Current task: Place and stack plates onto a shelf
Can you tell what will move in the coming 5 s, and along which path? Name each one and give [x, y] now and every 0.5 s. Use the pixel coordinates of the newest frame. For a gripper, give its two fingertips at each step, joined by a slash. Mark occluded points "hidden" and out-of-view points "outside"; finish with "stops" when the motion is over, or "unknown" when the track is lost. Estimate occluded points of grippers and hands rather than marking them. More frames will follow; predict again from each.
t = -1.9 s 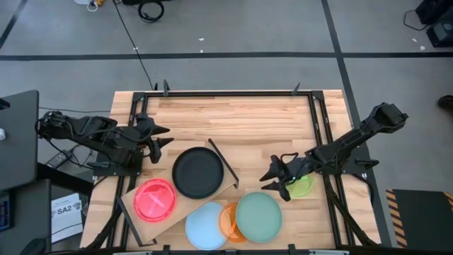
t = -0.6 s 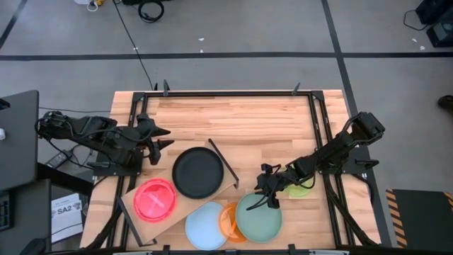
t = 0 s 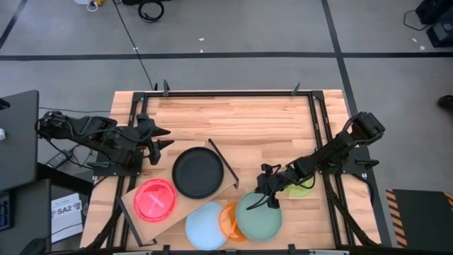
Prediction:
sage green plate: [259, 217] [259, 217] [258, 211] [256, 196] [249, 179] [219, 159] [202, 165] [201, 167] [200, 166] [198, 170] [197, 173]
robot's right gripper: [255, 192]/[255, 192] [255, 193]/[255, 192] [254, 190]/[254, 190] [257, 179]/[257, 179] [252, 153]/[252, 152] [223, 131]/[223, 130] [204, 139]/[204, 138] [203, 141]/[203, 140] stops

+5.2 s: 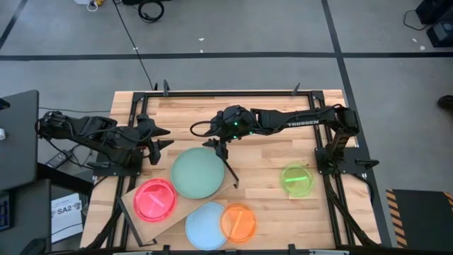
robot's right gripper: [203, 145]/[204, 137] [203, 145]/[204, 136] [203, 145]/[204, 136] [212, 141]/[212, 132] [236, 137]/[236, 128] [261, 140]/[260, 131] [277, 142]/[277, 132] [285, 144]/[285, 135] [291, 153]/[293, 145] [295, 161]/[296, 153] [290, 162]/[292, 154]

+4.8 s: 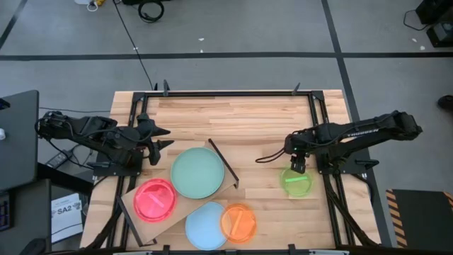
translucent lime green plate: [297, 181] [297, 181] [298, 180] [298, 179] [298, 178] [293, 177] [287, 174] [281, 171] [269, 150] [250, 121] [232, 100]
robot's left gripper: [171, 132]/[174, 141] [171, 132]/[174, 141] [171, 132]/[174, 141] [171, 132]/[174, 141] [171, 132]/[174, 141] [171, 132]/[174, 141] [171, 132]/[174, 141] [171, 132]/[174, 141] [171, 132]/[174, 140] [168, 123]/[173, 131] [165, 111]/[172, 118]
robot's right gripper: [291, 161]/[293, 154] [292, 164]/[293, 156] [295, 167]/[296, 159] [295, 167]/[296, 162] [296, 167]/[296, 164] [296, 166]/[296, 166] [295, 166]/[295, 166] [287, 159]/[287, 158] [278, 137]/[278, 137] [263, 112]/[263, 112] [248, 87]/[248, 87]

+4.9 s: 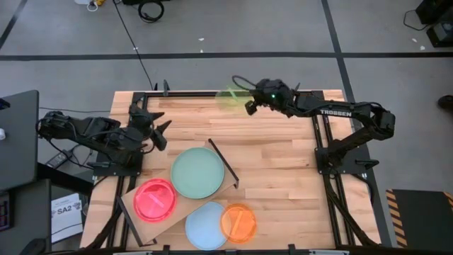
translucent lime green plate: [233, 101] [230, 94] [226, 86] [224, 81] stops
robot's left gripper: [165, 113]/[172, 121] [173, 105]/[181, 111] [192, 97]/[201, 102] [197, 89]/[206, 94] [199, 82]/[208, 87] [197, 78]/[206, 82] [198, 79]/[204, 82] [200, 80]/[203, 81] stops
robot's right gripper: [251, 91]/[251, 91] [244, 78]/[244, 78] [241, 78]/[241, 78] [241, 78]/[241, 78] [241, 78]/[241, 78] [240, 79]/[241, 79] stops

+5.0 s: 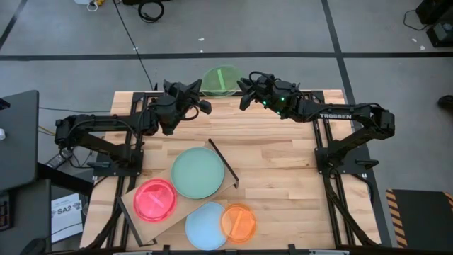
translucent lime green plate: [222, 81] [219, 80] [213, 81] [202, 106] [178, 161] [155, 201] [152, 204] [157, 200] stops
robot's left gripper: [201, 80]/[201, 80] [198, 79]/[198, 79] [191, 76]/[191, 76] [179, 93]/[179, 94] [169, 143]/[169, 143] [152, 180]/[152, 180] [149, 183]/[149, 183] [151, 179]/[151, 180] [150, 177]/[152, 182] stops
robot's right gripper: [238, 81]/[241, 79] [240, 83]/[245, 79] [258, 90]/[263, 85] [258, 92]/[263, 87] [258, 92]/[263, 87] [258, 92]/[263, 88] [258, 93]/[263, 88] [256, 95]/[261, 90] [256, 95]/[261, 90] [255, 97]/[259, 92] [249, 137]/[250, 131]

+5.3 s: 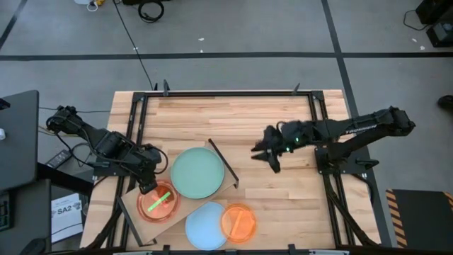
translucent orange plate: [238, 222] [238, 222] [238, 222] [238, 222] [238, 222] [240, 222] [240, 222] [243, 225] [250, 220] [253, 195] [252, 158]
robot's right gripper: [251, 157]/[251, 151] [255, 184]/[255, 175] [249, 202]/[249, 194] [248, 208]/[247, 200] [246, 209]/[245, 202] [245, 211]/[246, 204] [245, 209]/[246, 206] [246, 209]/[246, 209] [251, 205]/[251, 205] [261, 185]/[261, 185] [262, 146]/[262, 145]

